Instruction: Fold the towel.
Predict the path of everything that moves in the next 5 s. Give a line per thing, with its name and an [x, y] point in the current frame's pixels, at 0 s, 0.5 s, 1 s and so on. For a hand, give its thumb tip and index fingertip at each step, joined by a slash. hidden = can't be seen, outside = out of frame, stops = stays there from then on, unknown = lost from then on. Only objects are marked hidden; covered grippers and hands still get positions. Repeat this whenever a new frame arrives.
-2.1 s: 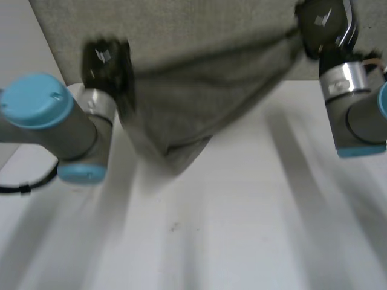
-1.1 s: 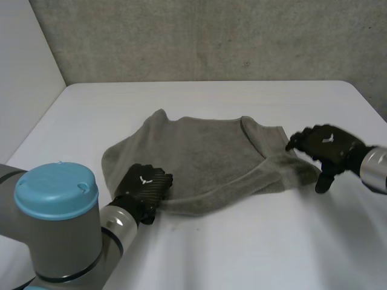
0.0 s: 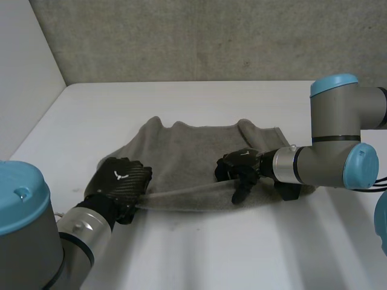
gray towel: [203, 167] [212, 160] [209, 138] [218, 140] [235, 156] [237, 160] [222, 184] [203, 79] [191, 91] [207, 171] [209, 173]
left robot hand: [130, 216]/[145, 192] [128, 179]/[135, 162] [114, 157]/[122, 137] [148, 160]/[156, 105] [203, 170]/[210, 112] [177, 181]/[181, 133] [141, 203]/[145, 178] [110, 62]/[114, 45] [113, 121]/[122, 99] [118, 213]/[131, 191] [109, 212]/[122, 188]
right robot hand: [235, 201]/[218, 178] [249, 144]/[236, 128] [267, 147]/[251, 127] [268, 136]/[248, 111] [272, 115]/[247, 79] [284, 110]/[259, 71] [276, 164]/[253, 138] [294, 38]/[282, 31] [279, 118]/[260, 87] [298, 218]/[272, 176] [327, 222]/[302, 180]

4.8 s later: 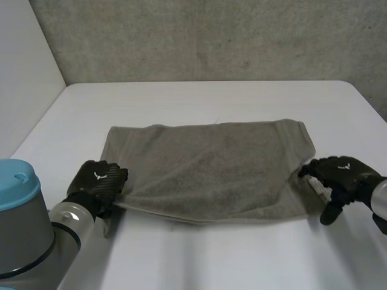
left robot hand: [110, 213]/[123, 188] [107, 210]/[120, 186] [107, 210]/[119, 186] [107, 210]/[120, 187] [109, 214]/[120, 190] [110, 220]/[118, 194] [108, 222]/[114, 196] [98, 218]/[107, 193] [83, 210]/[99, 187] [96, 173]/[108, 155] [110, 163]/[118, 148]
right robot hand: [325, 222]/[300, 175] [328, 223]/[305, 188] [323, 213]/[304, 185] [316, 201]/[302, 178] [322, 179]/[313, 163] [326, 179]/[316, 161] [329, 173]/[321, 153] [343, 163]/[334, 144] [356, 162]/[343, 145] [341, 149]/[329, 132] [330, 153]/[320, 137]

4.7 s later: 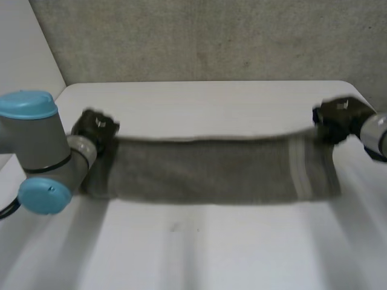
gray towel: [212, 170] [212, 166] [212, 162] [217, 173] [222, 184] [220, 177] [218, 169] [219, 167] [219, 167] [219, 171] [219, 175]
left robot hand: [109, 150]/[115, 135] [111, 172]/[120, 156] [112, 193]/[124, 177] [94, 208]/[108, 189] [76, 224]/[93, 201] [92, 183]/[104, 164] [111, 153]/[124, 122] [114, 163]/[127, 116] [111, 184]/[120, 125] [110, 178]/[120, 119] [110, 173]/[119, 112]
right robot hand: [327, 141]/[317, 124] [332, 162]/[322, 146] [337, 182]/[327, 168] [357, 189]/[345, 173] [376, 196]/[363, 178] [368, 162]/[356, 144] [333, 147]/[324, 117] [332, 163]/[322, 128] [341, 189]/[330, 163] [287, 195]/[271, 169] [234, 201]/[213, 176]

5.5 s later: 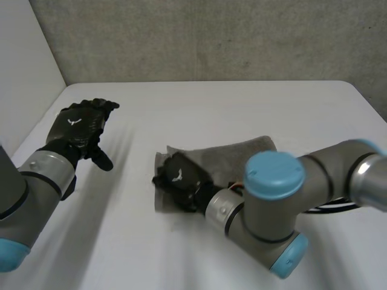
gray towel: [219, 179] [220, 180] [214, 181] [205, 182] [205, 182] [203, 182] [200, 182] [198, 182] [215, 170] [284, 118] hidden
left robot hand: [110, 167]/[119, 106] [154, 189]/[165, 134] [158, 181]/[168, 125] [136, 155]/[142, 92] [178, 193]/[186, 135] [156, 170]/[163, 104] [113, 129]/[117, 50] [84, 100]/[86, 11] [83, 96]/[78, 6] [78, 89]/[54, 0] [73, 84]/[47, 0]
right robot hand: [180, 207]/[155, 182] [254, 210]/[238, 189] [252, 205]/[235, 176] [199, 194]/[175, 149] [224, 194]/[206, 145] [261, 153]/[253, 97] [296, 101]/[297, 36] [315, 76]/[316, 2] [315, 83]/[315, 7] [323, 73]/[328, 0] [327, 66]/[336, 0]
human hand: outside outside outside outside outside outside outside [316, 162]/[316, 153] [249, 139]/[247, 131] [328, 74]/[323, 62] outside

